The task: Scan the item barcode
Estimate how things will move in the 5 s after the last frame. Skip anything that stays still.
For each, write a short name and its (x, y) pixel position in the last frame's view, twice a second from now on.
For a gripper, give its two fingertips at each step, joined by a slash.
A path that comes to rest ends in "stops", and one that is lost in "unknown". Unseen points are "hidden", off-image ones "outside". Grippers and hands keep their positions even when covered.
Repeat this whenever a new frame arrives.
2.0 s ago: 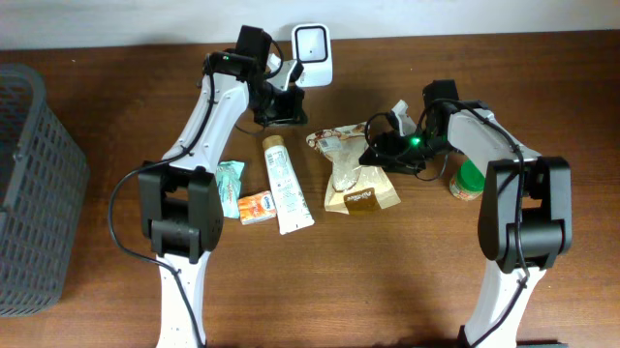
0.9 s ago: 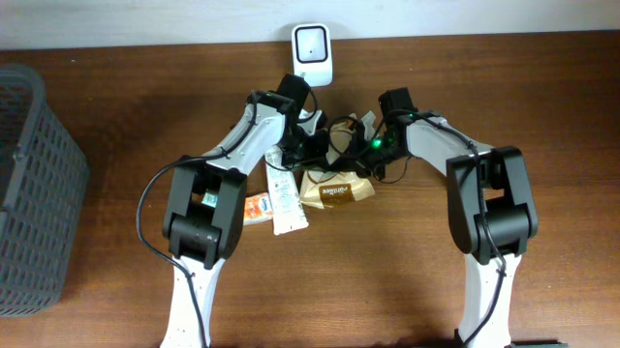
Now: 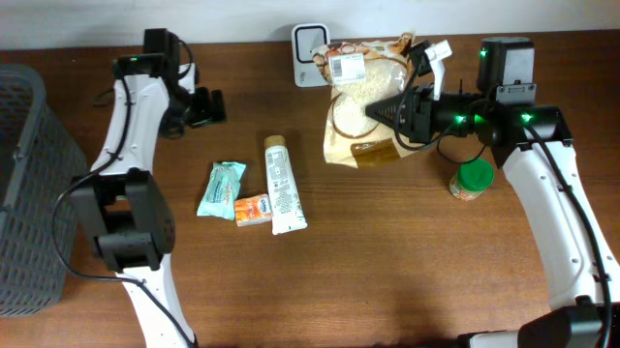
beige and brown food pouch: (366, 102) (375, 82) (383, 112) (374, 130) (355, 171) (355, 171) (351, 170) (352, 148) (363, 115) (359, 108) (360, 114)
robot's left gripper: (186, 131)/(227, 120) (155, 135)/(197, 121) (155, 135)/(197, 121) (154, 129)/(196, 116) (203, 105)/(239, 99) (340, 161)/(340, 161) (342, 166)/(342, 166) (334, 142)/(334, 142) (209, 78)/(244, 63) stops
robot's right gripper: (368, 110)/(368, 110) (372, 43)/(372, 42) (398, 91)/(426, 95) (365, 135)/(378, 138) (365, 190)/(373, 190) (372, 164)/(390, 171) (336, 164)/(352, 173) (336, 169)/(336, 169) (362, 108)/(362, 108) (358, 105)/(359, 105) (359, 96)/(389, 90)

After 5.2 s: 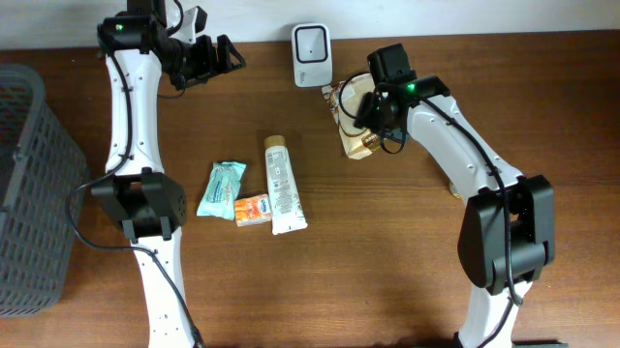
beige and brown food pouch: (360, 116) (363, 115) (364, 115) (363, 117) (369, 128) (372, 132) (371, 126) (368, 66) (354, 12) (329, 11) (324, 14)
robot's right gripper: (363, 119)/(386, 127) (367, 125)/(367, 125) (382, 96)/(406, 94) (372, 117)/(373, 117) (375, 124)/(375, 124) (349, 125)/(393, 117) (368, 144)/(374, 144) (378, 89)/(379, 89) (363, 9)/(363, 9) (337, 9)/(337, 9) (340, 13)/(340, 13)

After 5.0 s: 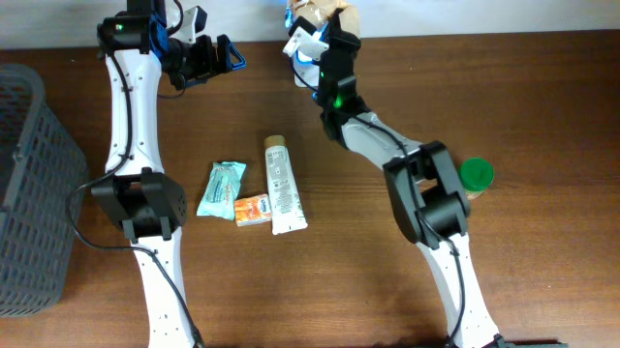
beige and brown food pouch: (324, 14) (392, 64) (461, 115) (502, 146) stops
white tube with gold cap: (284, 186) (284, 186) (284, 186) (287, 185) (295, 184) (304, 182) (314, 144) (325, 97) (336, 50) (402, 149) (438, 178)
small orange tissue pack: (253, 210) (253, 210) (253, 210) (252, 210) (251, 210) (250, 211) (250, 211) (250, 211) (250, 211) (250, 211) (265, 206)
robot's left gripper: (210, 78)/(244, 63) (210, 78)/(244, 63) (210, 78)/(244, 63) (210, 82)/(244, 68) (143, 79)/(192, 73) (133, 80)/(186, 76) stops
robot's right gripper: (340, 13)/(340, 13) (471, 82)/(471, 82) (494, 130)/(530, 139) (324, 136)/(350, 132) (282, 194)/(287, 194) (301, 182)/(319, 180) (315, 147)/(315, 147) (349, 41)/(350, 41) (342, 51)/(343, 50) (389, 137)/(390, 137) (411, 133)/(442, 134)

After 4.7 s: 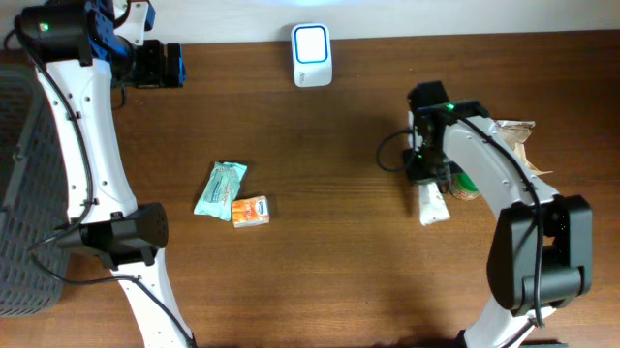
white tube with gold cap: (427, 176) (443, 178) (458, 181) (472, 183) stops
small orange tissue pack: (250, 211) (273, 204) (297, 197) (317, 190) (317, 191) (322, 187) (347, 160) (347, 160) (344, 159) (326, 137) (328, 76)
jar with green lid: (471, 180) (485, 184) (499, 189) (511, 192) (511, 192) (511, 192) (511, 192) (511, 192) (511, 192) (511, 192) hidden
robot's right gripper: (425, 177)/(426, 177) (321, 137)/(345, 133) (255, 210)/(263, 209) (325, 165)/(342, 154) (327, 202)/(336, 201) (286, 207)/(286, 207) (371, 174)/(372, 174) (367, 140)/(391, 145) (343, 162)/(360, 166) (325, 139)/(325, 139) (314, 124)/(314, 124)

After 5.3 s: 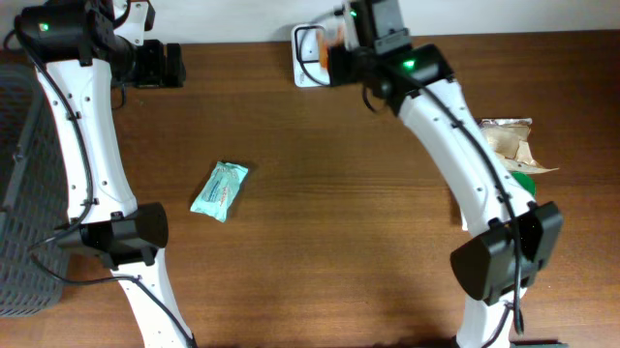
small orange tissue pack: (329, 46) hidden (426, 130) (432, 147) (440, 170) (440, 170) (440, 170) (440, 170) (440, 170) hidden (440, 170)
teal wipes packet: (219, 190) (219, 190) (219, 190) (219, 190) (219, 190) (219, 190) (260, 184) (288, 183) (300, 184) stops
robot's left gripper: (133, 80)/(186, 77) (133, 80)/(186, 77) (133, 80)/(186, 77) (133, 80)/(186, 77) (133, 80)/(186, 77) (133, 80)/(186, 77) (133, 80)/(186, 77) (133, 80)/(186, 77) (133, 80)/(186, 77) (133, 80)/(186, 77) (212, 97)/(235, 93)
robot's right gripper: (338, 58)/(338, 58) (324, 44)/(324, 44) (369, 54)/(369, 54) (422, 156)/(451, 159) (214, 164)/(246, 167) (223, 172)/(244, 176) (249, 183)/(249, 183) (317, 168)/(333, 167) (303, 172)/(309, 170) (308, 162)/(327, 156) (302, 168)/(303, 168)

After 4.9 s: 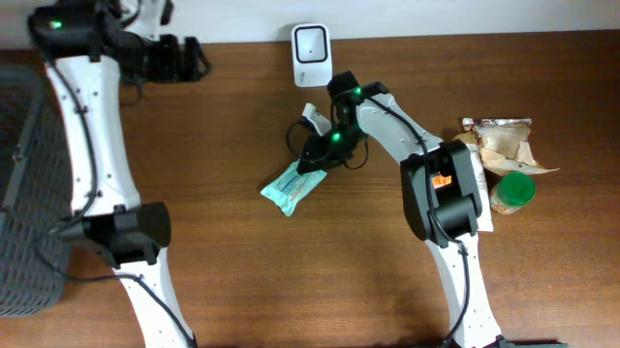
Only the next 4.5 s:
teal wipes packet: (293, 187) (319, 174) (340, 163) (340, 163) (339, 164) (334, 169) (335, 168) hidden (356, 157) (349, 166)
robot's left gripper: (164, 73)/(210, 68) (298, 99)/(303, 99) (253, 99)/(270, 98) (292, 113)/(306, 116) (329, 153)/(329, 153) (312, 157)/(312, 157) (310, 164)/(310, 164) (223, 115)/(236, 112) (217, 115)/(228, 112) (245, 127)/(253, 126)
robot's right gripper: (300, 171)/(306, 170) (366, 146)/(367, 146) (402, 89)/(420, 85) (377, 137)/(413, 135) (378, 141)/(378, 141) (358, 152)/(376, 160) (343, 160)/(353, 163) (375, 123)/(375, 123) (344, 162)/(352, 155) (361, 140)/(383, 137)

